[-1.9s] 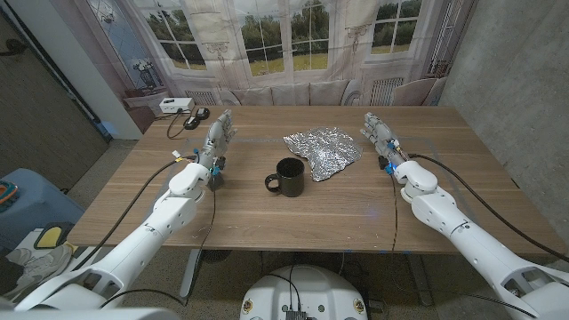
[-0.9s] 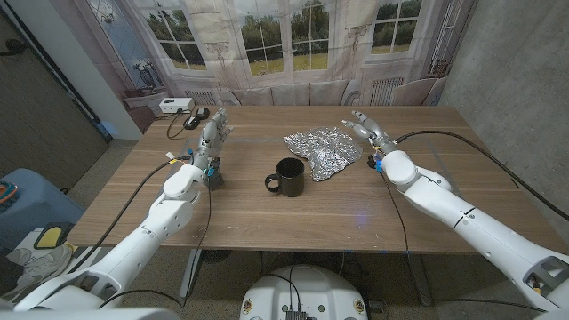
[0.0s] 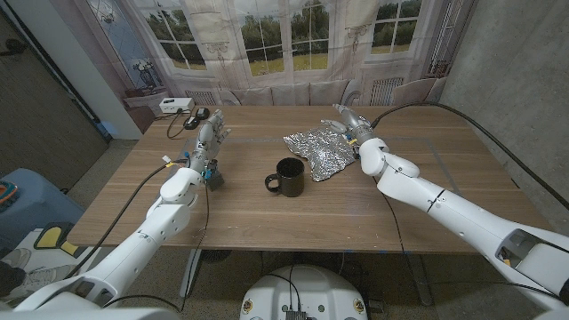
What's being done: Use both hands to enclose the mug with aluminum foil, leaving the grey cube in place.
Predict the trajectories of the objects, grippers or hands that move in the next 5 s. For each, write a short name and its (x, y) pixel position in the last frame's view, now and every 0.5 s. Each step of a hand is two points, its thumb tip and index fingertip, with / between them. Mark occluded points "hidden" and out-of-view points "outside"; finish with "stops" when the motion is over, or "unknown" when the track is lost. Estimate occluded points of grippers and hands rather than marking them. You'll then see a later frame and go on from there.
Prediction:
right robot hand: (321, 121)/(333, 105) (311, 126)/(323, 108) (308, 130)/(316, 112) (308, 137)/(314, 118) (311, 143)/(316, 125) (313, 145)/(318, 130) (315, 147)/(319, 133) (318, 148)/(320, 136) (321, 148)/(322, 138) stops

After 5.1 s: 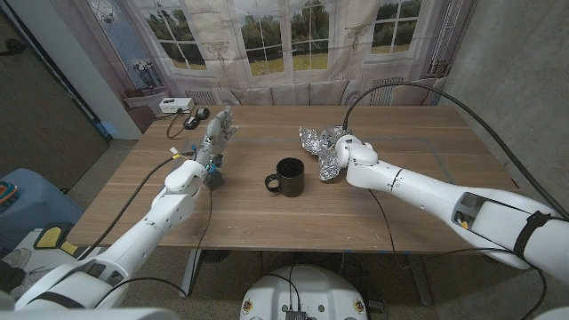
aluminum foil sheet: (330, 150) (331, 145) (331, 139) (326, 137) (317, 139) (303, 142) (290, 148) (283, 156) (282, 162) (280, 166) (284, 161)
right robot hand: (322, 144)/(323, 136) (323, 138)/(324, 130) (323, 132)/(324, 123) (319, 129)/(320, 119) (310, 130)/(310, 119) (297, 132)/(298, 119) (284, 138)/(284, 124) (276, 146)/(276, 132) (274, 154)/(275, 137) (273, 159)/(278, 141) (275, 161)/(281, 148)

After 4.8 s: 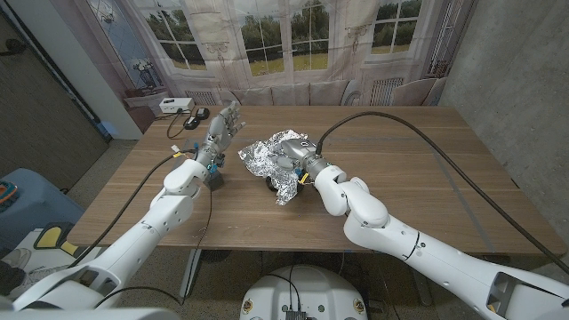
aluminum foil sheet: (280, 163) (289, 159) (290, 162) stops
left robot hand: (245, 123)/(236, 101) (246, 122)/(237, 100) (249, 121)/(240, 99) (252, 120)/(243, 99) (256, 117)/(254, 99) (262, 116)/(272, 102) (276, 119)/(290, 108) (286, 124)/(295, 112) (293, 134)/(298, 122) (292, 146)/(298, 134) (289, 155)/(297, 142)
right robot hand: (271, 158)/(276, 146) (282, 165)/(288, 150) (282, 169)/(287, 151) (281, 173)/(284, 152) (277, 171)/(280, 146) (269, 166)/(278, 139) (276, 160)/(281, 136) (294, 162)/(292, 134) (302, 166)/(301, 137) (302, 172)/(306, 144) (302, 178)/(307, 152)

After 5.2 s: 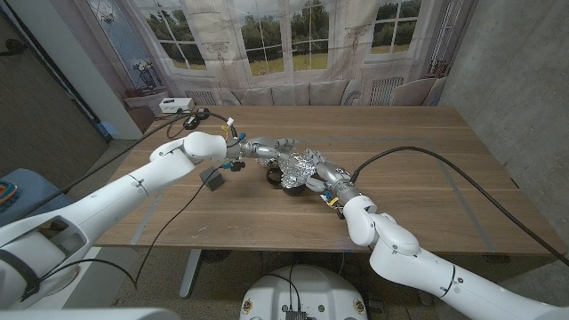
left robot hand: (290, 158)/(297, 144) (284, 167)/(298, 155) (284, 172)/(300, 153) (285, 169)/(300, 151) (286, 168)/(300, 151) (287, 168)/(301, 151) (287, 167)/(301, 150) (286, 165)/(301, 147) (286, 162)/(301, 144) (284, 166)/(295, 154) (277, 162)/(285, 145)
right robot hand: (302, 180)/(307, 154) (301, 183)/(308, 157) (300, 182)/(308, 156) (298, 181)/(308, 156) (297, 181)/(308, 155) (296, 182)/(308, 153) (294, 182)/(309, 152) (298, 179)/(311, 151) (302, 177)/(313, 150) (306, 180)/(317, 154) (310, 181)/(323, 155)

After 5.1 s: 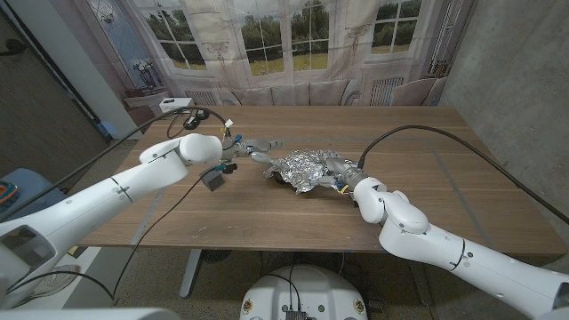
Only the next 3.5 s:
left robot hand: (276, 161)/(283, 143) (283, 155)/(278, 132) (286, 151)/(277, 126) (287, 149)/(279, 124) (287, 148)/(280, 124) (286, 142)/(279, 119) (284, 137)/(278, 115) (283, 132)/(276, 111)
right robot hand: (311, 181)/(325, 155) (316, 179)/(325, 149) (319, 185)/(325, 154) (319, 189)/(324, 157) (317, 178)/(327, 149) (321, 168)/(329, 143) (324, 159)/(332, 140) (331, 143)/(335, 131)

